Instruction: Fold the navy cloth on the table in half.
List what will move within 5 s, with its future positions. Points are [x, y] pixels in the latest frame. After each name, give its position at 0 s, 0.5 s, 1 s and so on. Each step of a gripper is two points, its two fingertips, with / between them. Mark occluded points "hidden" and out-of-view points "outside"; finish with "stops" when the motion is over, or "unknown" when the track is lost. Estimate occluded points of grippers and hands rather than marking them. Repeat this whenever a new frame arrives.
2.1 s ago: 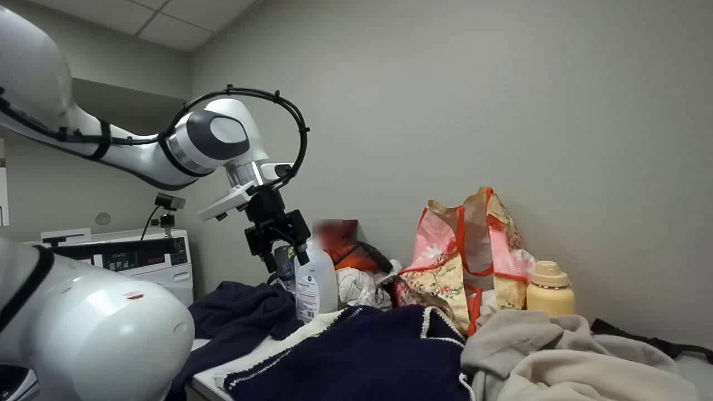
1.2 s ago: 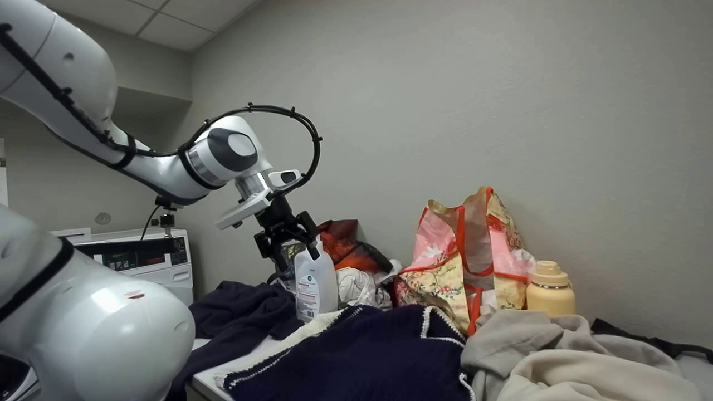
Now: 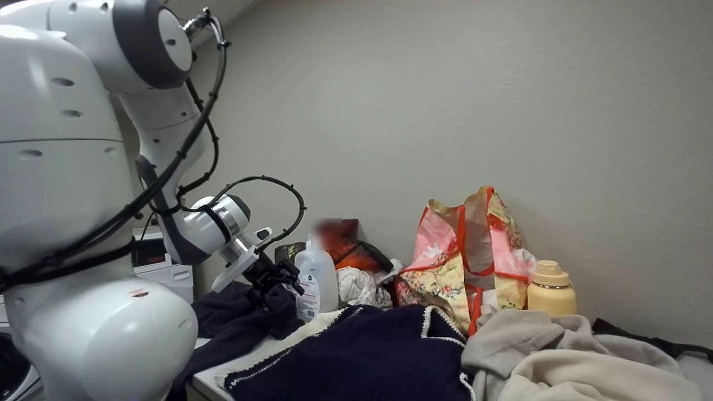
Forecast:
gripper: [302, 293]/[279, 312] [301, 313]/[280, 335] [289, 323]/[267, 343] [278, 325]/[255, 343] [273, 335]/[250, 354] [277, 345]/[254, 364] [284, 348]/[263, 367] [291, 352]/[271, 370] [287, 363]/[278, 370] [288, 364]/[286, 365] [304, 346]/[302, 347]

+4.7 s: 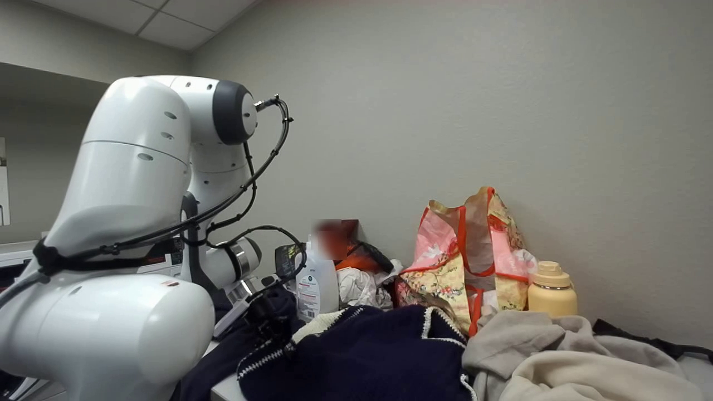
navy knitted cloth with cream trim: [361, 359] [364, 358] [367, 358] [370, 356] [372, 353] [373, 351] [374, 351] [375, 351] [375, 352] [380, 354] [386, 356]
gripper: [292, 358]/[290, 360] [309, 342]/[307, 344] [317, 349]/[315, 350] [325, 338]/[323, 339] [335, 310]/[333, 310] [346, 307]/[344, 307] [348, 309]/[346, 308] [348, 310]/[346, 309] [351, 312]/[349, 311] [374, 318]/[372, 317] [402, 328]/[399, 326]

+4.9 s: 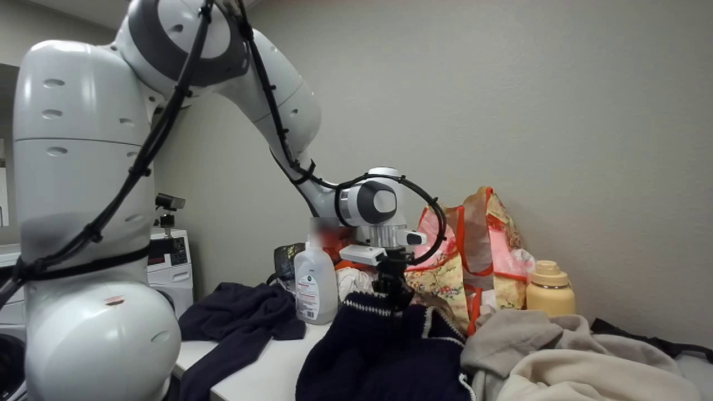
gripper: [395, 326]/[393, 325] [423, 335]/[421, 334] [437, 357]/[435, 356] [429, 373]/[426, 371] [393, 372]/[390, 369] [383, 376]/[379, 372] [396, 387]/[375, 365] [425, 342]/[393, 320] [412, 317]/[384, 297] [401, 331]/[378, 310] [397, 331]/[376, 311]

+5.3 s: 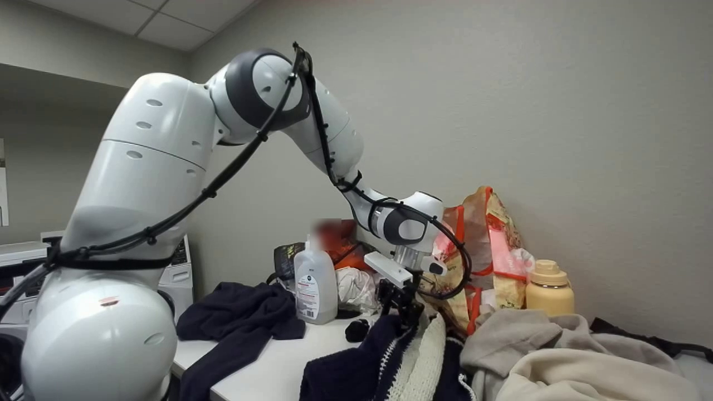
gripper: [397, 334]/[382, 320] [403, 334]/[399, 331] [424, 341]/[422, 339] [435, 346]/[423, 334] [426, 329]/[403, 311] [395, 315]/[372, 297] [381, 333]/[355, 317] [386, 345]/[357, 334] [391, 353]/[372, 347] [382, 355]/[379, 355] [361, 349]/[359, 349]

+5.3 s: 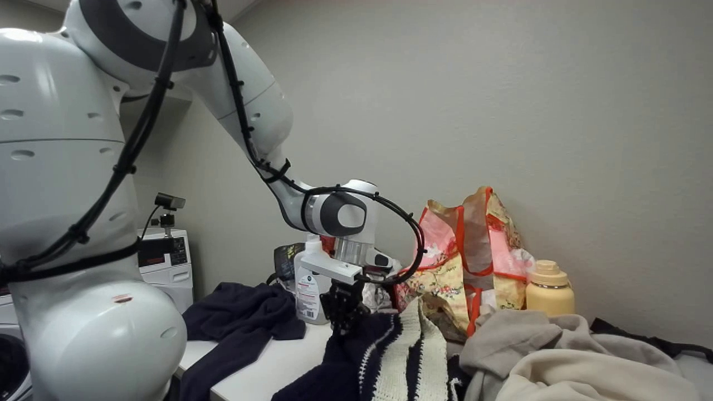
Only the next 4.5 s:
navy knitted cloth with cream trim: [381, 360] [373, 361] [372, 361] [372, 361] [372, 361] [371, 362] [361, 363] stops
gripper: [338, 344]/[336, 343] [318, 348]/[313, 345] [338, 337]/[318, 325] [368, 342]/[343, 325] [368, 375]/[345, 355] [363, 383]/[346, 369] [344, 367]/[340, 364] [344, 359]/[336, 350] [369, 352]/[356, 336] [392, 344]/[378, 327]

